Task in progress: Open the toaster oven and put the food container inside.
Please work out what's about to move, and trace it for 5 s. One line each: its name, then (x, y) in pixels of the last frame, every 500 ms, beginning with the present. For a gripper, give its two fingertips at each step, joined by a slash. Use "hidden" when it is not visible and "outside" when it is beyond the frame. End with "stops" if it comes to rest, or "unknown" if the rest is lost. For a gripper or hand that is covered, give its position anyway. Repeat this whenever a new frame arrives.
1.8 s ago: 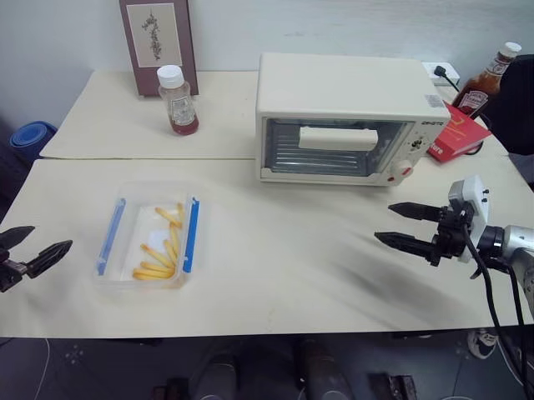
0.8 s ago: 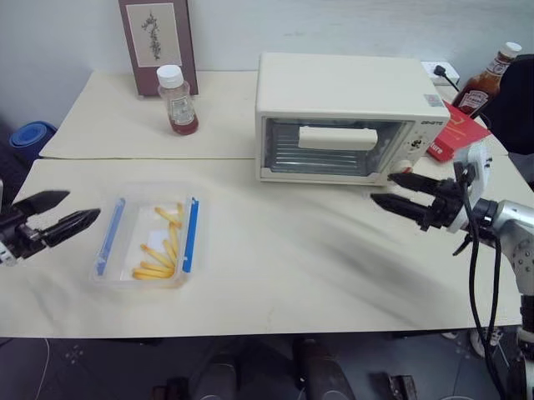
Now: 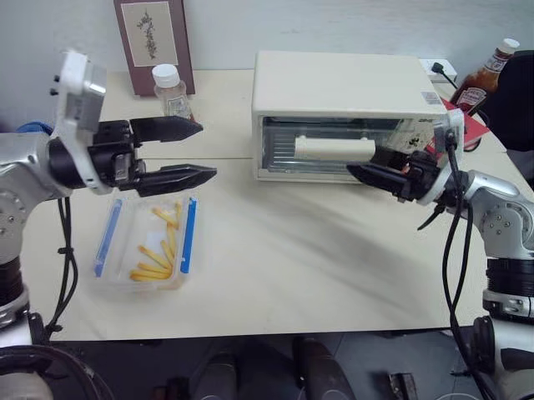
clear plastic container of fries with blue latches: (148, 236) (148, 236) (151, 234) (153, 233) (151, 234) (148, 236) (148, 236) (148, 236) (160, 227) (166, 215) (196, 209)
glass oven door with white handle: (330, 155) (330, 177) (326, 193) (322, 210) (316, 220) (313, 219) (313, 219) (313, 219) (318, 221) stops
white toaster oven: (345, 117) (347, 123) (351, 124) (355, 126) (352, 126) (347, 125) (347, 125) (347, 125) (355, 128) (360, 130) (360, 129)
left gripper: (204, 127)/(217, 172) (264, 129)/(272, 146) (270, 164)/(275, 176) (275, 198)/(277, 205) (253, 200)/(256, 210) (143, 245)/(164, 266) (106, 284)/(119, 300) (134, 269)/(131, 286) (150, 253)/(146, 269) (147, 239)/(145, 248) (168, 224)/(166, 229)
right gripper: (361, 151)/(346, 167) (354, 190)/(346, 214) (368, 195)/(359, 223) (381, 201)/(372, 233) (372, 199)/(367, 234) (331, 189)/(338, 224) (317, 191)/(330, 225) (326, 196)/(339, 232) (342, 197)/(353, 236) (353, 197)/(362, 235) (364, 201)/(365, 238)

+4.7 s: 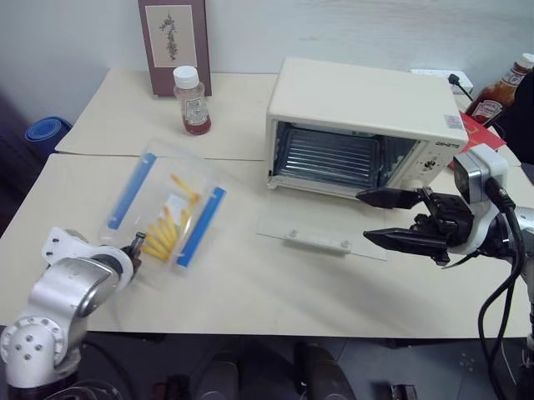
clear plastic container of fries with blue latches: (164, 212) (217, 208) (269, 203) (304, 210) (305, 208) (305, 208) (306, 208) (333, 193) (335, 188) (332, 165) (330, 152)
left gripper: (143, 234)/(141, 240) (185, 217)/(183, 222) (228, 200)/(226, 205) (266, 183)/(261, 187) (267, 158)/(261, 162) (253, 197)/(250, 200) (246, 225)/(245, 228) (275, 206)/(275, 209) (275, 223)/(273, 226) (295, 198)/(294, 202) (297, 175)/(295, 179)
right gripper: (355, 196)/(363, 233) (370, 204)/(367, 241) (384, 213)/(371, 249) (395, 214)/(375, 248) (399, 202)/(378, 235) (348, 245)/(339, 261) (306, 276)/(305, 279) (332, 238)/(331, 242) (350, 236)/(349, 239) (352, 198)/(350, 201) (346, 183)/(344, 187)

